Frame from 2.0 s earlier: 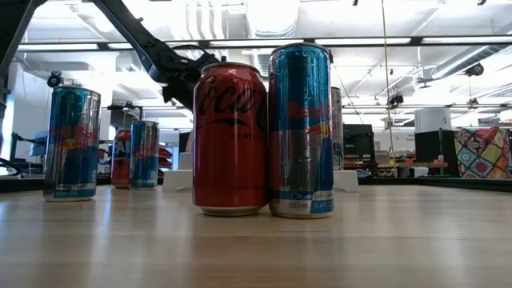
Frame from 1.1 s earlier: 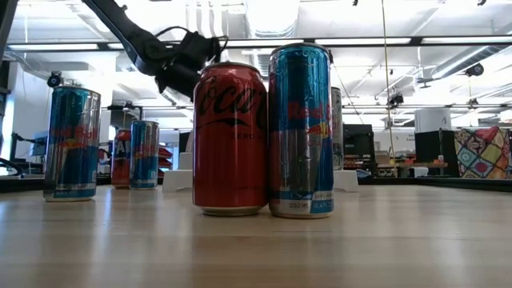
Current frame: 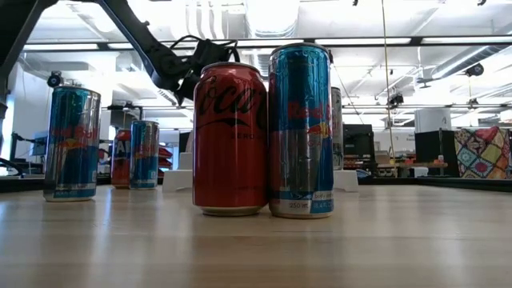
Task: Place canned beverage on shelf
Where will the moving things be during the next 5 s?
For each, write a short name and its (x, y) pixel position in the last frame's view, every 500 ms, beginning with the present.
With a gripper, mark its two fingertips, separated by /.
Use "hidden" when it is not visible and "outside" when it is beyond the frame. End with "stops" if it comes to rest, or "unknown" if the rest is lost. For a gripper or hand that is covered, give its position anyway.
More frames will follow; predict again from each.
robot's left gripper: (267, 125)/(278, 116) (271, 120)/(282, 110) (270, 120)/(283, 113) (272, 121)/(285, 114) (270, 120)/(286, 109) (245, 123)/(260, 118) (216, 89)/(231, 77) (179, 63)/(198, 50) (129, 78)/(145, 76) (113, 115)/(126, 113) (127, 134)/(136, 128)
robot's right gripper: outside outside outside outside outside outside outside outside outside outside outside/(264, 7)

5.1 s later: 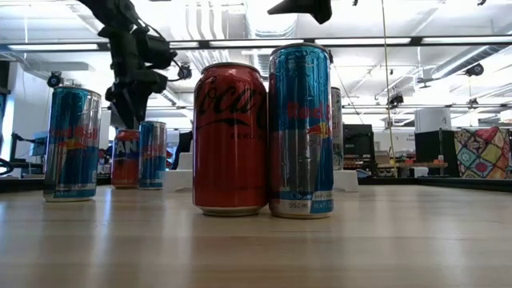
orange Fanta can: (127, 158) (127, 158) (127, 158) (128, 148) (132, 122) (143, 101) (160, 84) hidden hidden hidden hidden
robot's left gripper: (128, 133)/(138, 128) (124, 126)/(134, 123) (121, 140)/(133, 138) (119, 149)/(129, 148) (119, 125)/(128, 123) (129, 83)/(138, 78) (144, 72)/(154, 63) (175, 84)/(186, 75) (233, 87)/(246, 77) (247, 104)/(262, 97) (255, 118)/(274, 111)
robot's right gripper: outside/(264, 8) outside/(264, 10) outside/(266, 16) outside/(266, 16) outside/(266, 16) outside/(276, 5) outside/(328, 11) outside/(359, 26) outside/(385, 25) outside/(409, 24) outside/(410, 24)

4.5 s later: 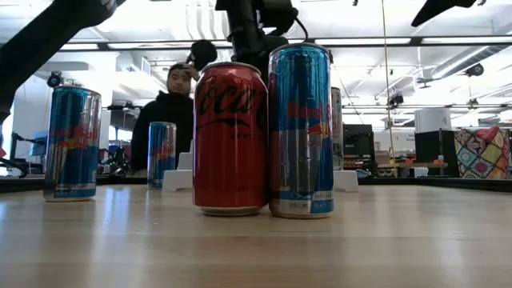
robot's left gripper: (247, 104)/(262, 97) (255, 118)/(274, 111) (256, 126)/(275, 120) (257, 126)/(283, 118) (258, 90)/(280, 80) (255, 47)/(272, 33) outside (205, 21)/outside outside outside (149, 8)/outside
robot's right gripper: outside/(409, 24) outside/(410, 24) outside/(410, 24) outside/(410, 24) (395, 1)/(410, 26) outside outside outside outside (268, 7)/(296, 44) (275, 16)/(306, 57)

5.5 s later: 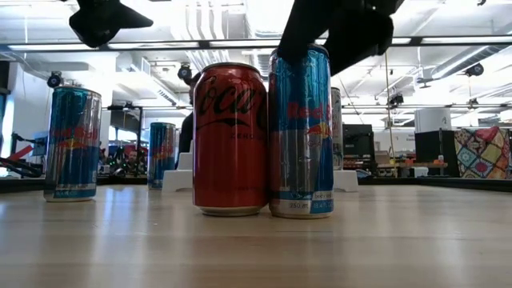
blue and silver Red Bull can: (301, 131) (300, 131) (299, 124) (298, 117) (289, 94) (282, 76) (278, 54) (268, 47) (264, 27) (263, 18) (264, 12)
red Coca-Cola Zero can: (230, 139) (230, 139) (229, 139) (228, 139) (225, 140) (218, 140) stops
red soda can with barcode: hidden hidden hidden hidden (250, 148) (250, 148) (245, 149) (238, 150) hidden hidden hidden
robot's left gripper: (151, 23)/outside (152, 29)/outside (152, 29)/outside (148, 26)/outside (147, 23)/outside (160, 11)/outside (174, 22)/outside (199, 16)/outside (232, 25)/outside (261, 22)/outside (267, 15)/outside
robot's right gripper: (279, 59)/(303, 85) (276, 80)/(294, 96) (275, 81)/(292, 96) (276, 77)/(293, 93) (265, 37)/(279, 62) (262, 24)/(269, 47) (262, 9)/(268, 32) (251, 10)/(257, 30) outside/(262, 2) outside outside

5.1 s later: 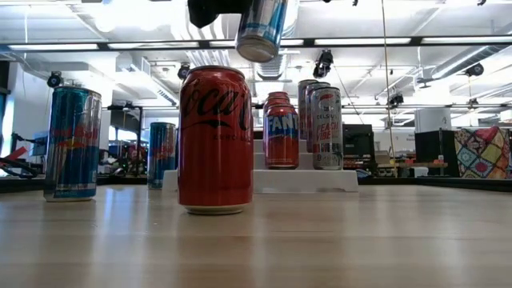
blue and silver Red Bull can: (264, 11) (264, 31) (248, 40) (243, 63) (242, 86) (243, 105) (246, 113) stops
robot's left gripper: (268, 13)/outside (265, 28)/(277, 7) (248, 37)/(256, 23) (242, 76)/(245, 67) (247, 98)/(249, 91) (249, 103)/(251, 98) (252, 109)/(252, 102) (251, 111)/(251, 104) (245, 101)/(246, 90) (226, 83)/(225, 71) (205, 78)/(207, 65)
robot's right gripper: outside outside outside outside outside/(311, 1) outside/(313, 10) outside/(314, 13) outside/(314, 13) (300, 0)/(316, 15) (298, 1)/(313, 17) outside/(312, 17)

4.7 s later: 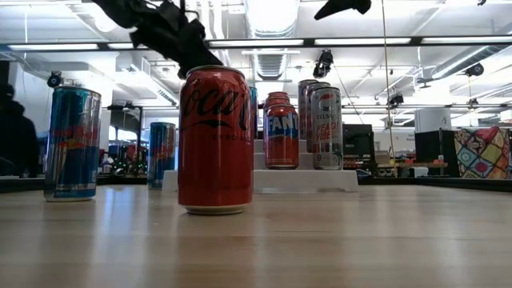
robot's left gripper: (220, 76)/(220, 65) (200, 79)/(203, 64) (197, 74)/(204, 57) (170, 97)/(187, 87) (160, 87)/(178, 75) (134, 71)/(152, 58) (111, 86)/(128, 81) (102, 92)/(116, 89) (101, 123)/(114, 120) (112, 130)/(121, 128) (130, 133)/(137, 131)
robot's right gripper: outside/(311, 16) (300, 5)/(311, 24) (293, 8)/(301, 34) outside/(310, 28) (264, 6)/(274, 34) (197, 48)/(213, 66) (176, 82)/(193, 89) (174, 82)/(190, 87) (167, 78)/(182, 80) (159, 97)/(175, 96) (155, 102)/(175, 101)

